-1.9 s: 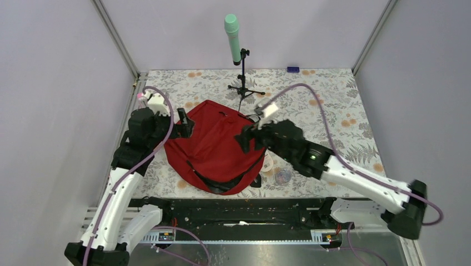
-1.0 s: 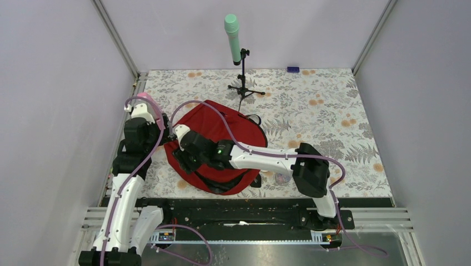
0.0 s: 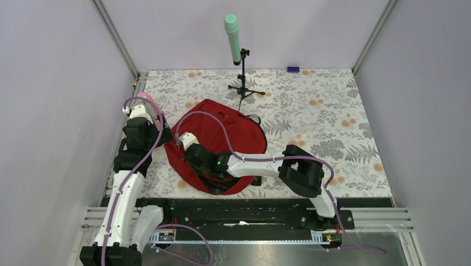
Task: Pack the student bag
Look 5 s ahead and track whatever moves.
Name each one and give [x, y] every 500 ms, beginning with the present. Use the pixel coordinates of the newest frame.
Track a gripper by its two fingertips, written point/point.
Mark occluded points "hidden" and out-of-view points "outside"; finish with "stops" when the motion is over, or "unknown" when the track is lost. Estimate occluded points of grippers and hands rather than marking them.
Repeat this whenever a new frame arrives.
robot's left gripper: [147, 138]/[169, 130] [150, 138]/[171, 130] [167, 153]/[183, 143] [184, 151]/[185, 150] [185, 147]/[185, 147] [184, 145]/[184, 145] [184, 144]/[184, 144] [184, 143]/[184, 143] [182, 142]/[182, 142] [180, 141]/[180, 141] [177, 139]/[177, 138]
robot's right gripper: [193, 164]/[196, 162] [192, 163]/[192, 163] [190, 158]/[190, 158] [190, 160]/[190, 160] [195, 160]/[195, 160] [204, 160]/[204, 160] [212, 159]/[212, 159] [219, 158]/[219, 158] [227, 155]/[227, 155] [236, 154]/[236, 154] [248, 151]/[248, 151]

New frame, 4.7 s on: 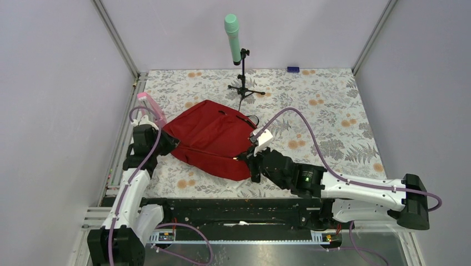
robot's left gripper: [177, 140]/[177, 140] [175, 139]/[176, 138] [167, 121]/[185, 122] [227, 148]/[236, 164] [234, 153]/[239, 162] [237, 158]/[239, 161] [234, 155]/[234, 155] [227, 152]/[227, 152] [220, 149]/[220, 149] [213, 149]/[213, 149] [205, 150]/[205, 150]
robot's right gripper: [241, 154]/[241, 154] [252, 149]/[252, 149] [248, 151]/[248, 151] [247, 150]/[247, 150] [247, 150]/[247, 150] [249, 149]/[249, 149] [260, 143]/[260, 143] [261, 141]/[261, 141] [266, 138]/[266, 138] [270, 137]/[270, 137] [265, 132]/[265, 132]

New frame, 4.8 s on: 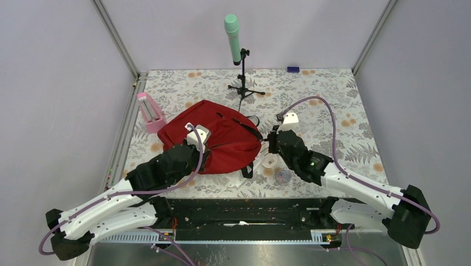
red backpack: [210, 138] [209, 141] [209, 144] [208, 146] [208, 146] [208, 146] [206, 148] [203, 148] [197, 147] [198, 145] [206, 151]
robot's left gripper: [209, 149]/[209, 149] [200, 151]/[200, 151] [205, 137]/[225, 148] [237, 143]/[254, 154] [245, 151]/[257, 160] [247, 156]/[247, 157] [243, 159]/[244, 159] [233, 157]/[233, 157] [215, 151]/[216, 151] [227, 148]/[227, 148] [244, 158]/[254, 178]
robot's right gripper: [269, 135]/[269, 135] [259, 129]/[259, 129] [255, 136]/[255, 136] [258, 138]/[258, 138] [259, 140]/[259, 140] [264, 139]/[264, 139] [257, 134]/[257, 134] [246, 129]/[246, 129] [234, 122]/[234, 122] [247, 113]/[247, 113] [268, 124]/[288, 119]

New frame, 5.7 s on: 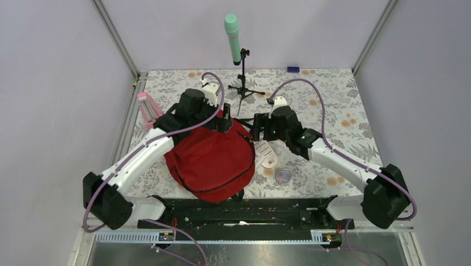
robot's left gripper: [214, 117]/[232, 123] [222, 120]/[233, 122] [220, 128]/[228, 128] [226, 126]/[227, 127] [226, 125]/[226, 125] [221, 126]/[221, 126] [214, 129]/[214, 129] [203, 136]/[203, 136] [192, 144]/[192, 144] [183, 151]/[183, 151] [178, 155]/[178, 155]
robot's right gripper: [250, 132]/[267, 129] [247, 147]/[262, 147] [248, 146]/[262, 145] [248, 146]/[262, 146] [247, 148]/[257, 148] [252, 148]/[252, 148] [253, 147]/[253, 147] [254, 146]/[254, 146] stops

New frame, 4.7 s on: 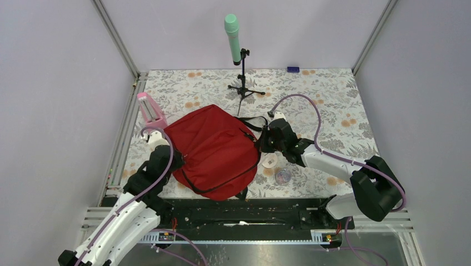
robot's left gripper: [180, 153]/[180, 153] [178, 155]/[178, 155] [186, 135]/[206, 136] [205, 143]/[214, 146] [205, 146]/[215, 150] [203, 143]/[214, 146] [215, 159]/[224, 161] [215, 159]/[227, 163] [215, 161]/[228, 165] [216, 161]/[228, 165] [203, 135]/[222, 141]
robot's right gripper: [256, 144]/[256, 144] [256, 143]/[256, 143] [253, 141]/[253, 141] [253, 142]/[253, 142] [253, 142]/[253, 142] [253, 142]/[253, 142] [252, 142]/[252, 142] [247, 132]/[261, 132] [223, 144]/[237, 142] [219, 151]/[225, 151] [223, 153]/[223, 153]

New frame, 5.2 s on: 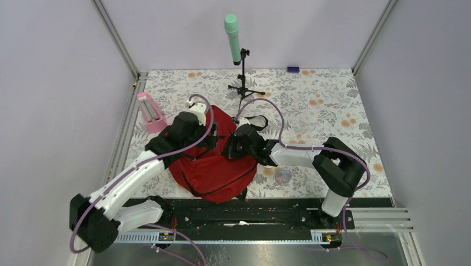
robot's left gripper: [199, 134]/[217, 138] [201, 137]/[218, 144] [195, 132]/[211, 141] [191, 125]/[200, 129] [198, 123]/[198, 123] [196, 122]/[196, 122] [201, 125]/[201, 125] stops
robot's right gripper: [223, 153]/[223, 153] [223, 153]/[223, 153] [223, 153]/[223, 153] [222, 153]/[222, 153] [222, 151]/[222, 151] [221, 149]/[222, 149] [236, 141]/[255, 135] [280, 163]/[301, 161] [276, 172]/[296, 170] [275, 176]/[292, 173] [277, 175]/[291, 173]

